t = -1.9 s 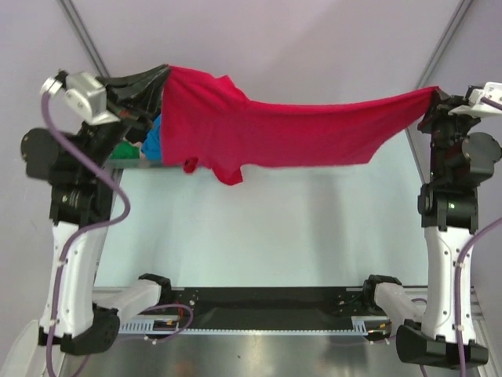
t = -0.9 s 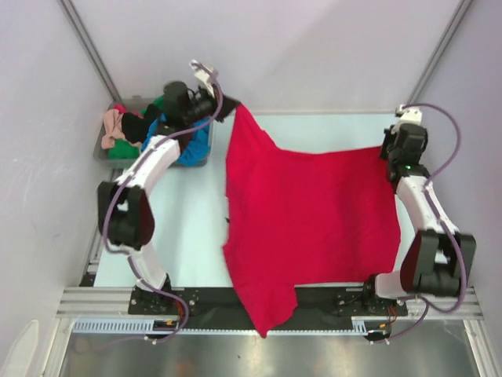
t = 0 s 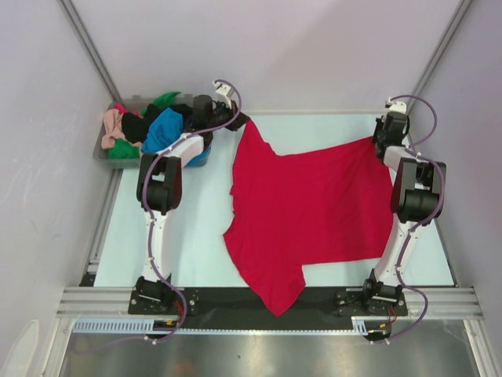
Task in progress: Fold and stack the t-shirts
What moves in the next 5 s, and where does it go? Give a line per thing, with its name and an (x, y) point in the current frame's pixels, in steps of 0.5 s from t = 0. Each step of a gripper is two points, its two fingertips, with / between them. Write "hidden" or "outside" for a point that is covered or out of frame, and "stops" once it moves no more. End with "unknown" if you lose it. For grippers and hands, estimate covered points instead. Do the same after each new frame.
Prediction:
robot's left gripper: (249, 118)/(249, 118) (249, 115)/(249, 115) (248, 119)/(248, 119) (247, 118)/(247, 118) (247, 118)/(247, 118) (246, 116)/(246, 116) (245, 117)/(245, 117) (244, 119)/(244, 119) (243, 122)/(243, 122) (242, 125)/(242, 125) (242, 128)/(242, 128)
robot's right gripper: (381, 134)/(381, 134) (383, 135)/(383, 135) (383, 135)/(383, 135) (384, 135)/(384, 135) (385, 135)/(385, 135) (388, 132)/(388, 132) (391, 132)/(391, 132) (389, 132)/(389, 132) (385, 138)/(385, 138) (390, 136)/(390, 136) (394, 136)/(394, 136)

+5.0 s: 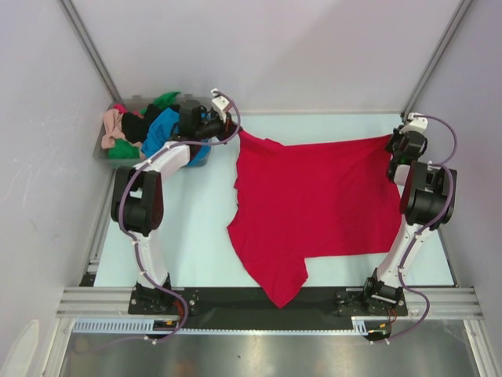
robot's left gripper: (242, 128)/(242, 128) (244, 130)/(244, 130) (248, 137)/(248, 137) (245, 137)/(245, 137) (244, 132)/(244, 132) (243, 130)/(243, 130) (247, 129)/(247, 129) (244, 124)/(244, 124) (244, 127)/(244, 127) stops

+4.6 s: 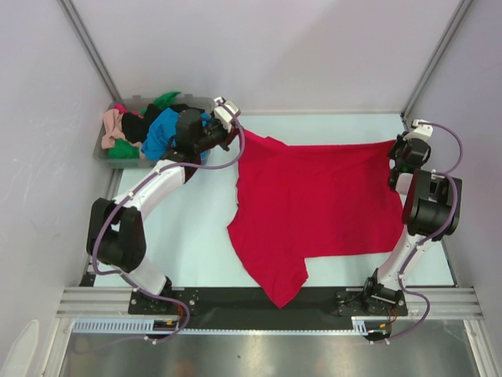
red t-shirt: (311, 207) (311, 207) (311, 207) (311, 208) (311, 211) (311, 216) (311, 221) stops
robot's left gripper: (243, 128)/(243, 128) (242, 128)/(242, 128) (242, 128)/(242, 128) (241, 133)/(241, 133) (238, 138)/(238, 138) (236, 151)/(236, 151) (233, 171)/(233, 171) (235, 185)/(235, 185) (220, 177)/(237, 198) (226, 166)/(250, 167) (228, 207)/(247, 201)
robot's right gripper: (397, 142)/(397, 142) (399, 142)/(399, 142) (398, 142)/(398, 142) (398, 144)/(398, 144) (399, 145)/(399, 145) (399, 156)/(399, 156) (401, 168)/(401, 168) (401, 175)/(401, 175) (397, 173)/(422, 184) (400, 157)/(424, 170) (393, 171)/(414, 184)

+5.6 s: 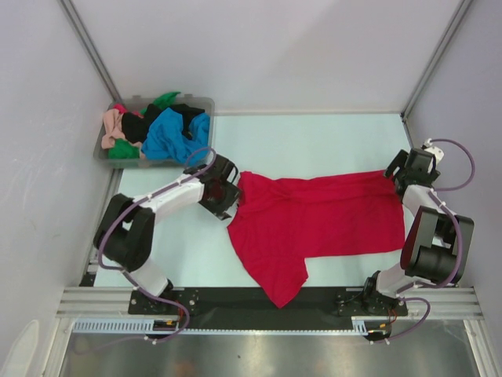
robot's left gripper: (230, 216)/(240, 202) (233, 217)/(240, 205) (233, 210)/(238, 200) (235, 210)/(238, 204) (236, 207)/(236, 207) (234, 203)/(234, 203) (234, 201)/(234, 201) (234, 200)/(234, 200) (231, 160)/(231, 160) (220, 164)/(220, 164) (218, 173)/(218, 173)
robot's right gripper: (393, 173)/(414, 186) (392, 173)/(413, 186) (392, 174)/(413, 187) (391, 177)/(409, 189) (391, 173)/(405, 184) (403, 186)/(412, 195) (400, 188)/(406, 197) (400, 193)/(401, 194) (412, 177)/(412, 177) (411, 177)/(411, 177) (405, 188)/(405, 188)

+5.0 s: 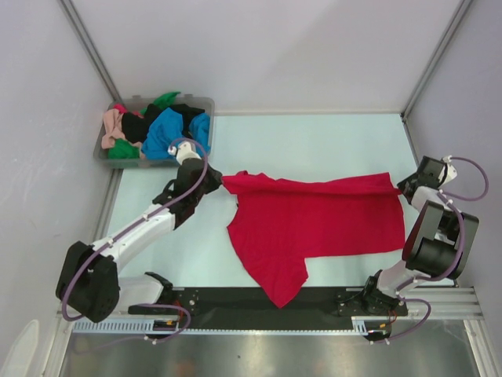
red t-shirt: (310, 225) (311, 219) (314, 201) (315, 200) (314, 206) (313, 213) (313, 217) stops
robot's left gripper: (219, 173)/(219, 173) (222, 157)/(222, 157) (232, 122)/(232, 122) (235, 116)/(235, 116) (229, 135)/(229, 135) (230, 152)/(230, 152) (228, 171)/(228, 171) (228, 183)/(228, 183) (229, 189)/(229, 189) (218, 165)/(242, 172) (258, 187)/(279, 191)
robot's right gripper: (405, 188)/(405, 188) (415, 171)/(415, 171) (411, 136)/(411, 136) (408, 133)/(408, 133) (407, 147)/(407, 147) (407, 163)/(407, 163) (409, 179)/(409, 179) (409, 185)/(409, 185) (409, 191)/(410, 192) (405, 170)/(415, 177) (361, 170)/(371, 174)

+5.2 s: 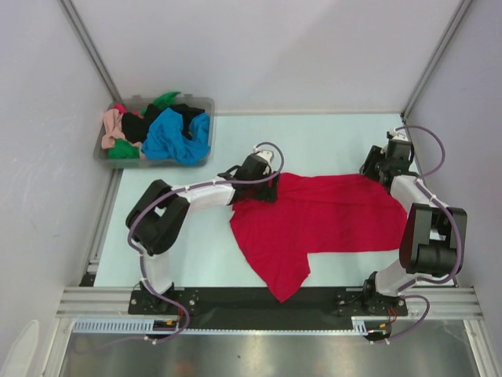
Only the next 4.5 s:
robot's left gripper: (258, 193)/(276, 197) (266, 187)/(280, 190) (268, 191)/(276, 193) (270, 196)/(270, 196) (275, 201)/(275, 201) (271, 208)/(282, 213) (239, 136)/(259, 136) (243, 165)/(258, 166) (248, 167)/(254, 168) (247, 166)/(258, 166)
robot's right gripper: (361, 169)/(371, 173) (354, 170)/(364, 174) (347, 165)/(369, 173) (342, 168)/(364, 175) (341, 168)/(364, 175) (340, 169)/(363, 176) (341, 171)/(364, 179) (347, 176)/(370, 185) stops

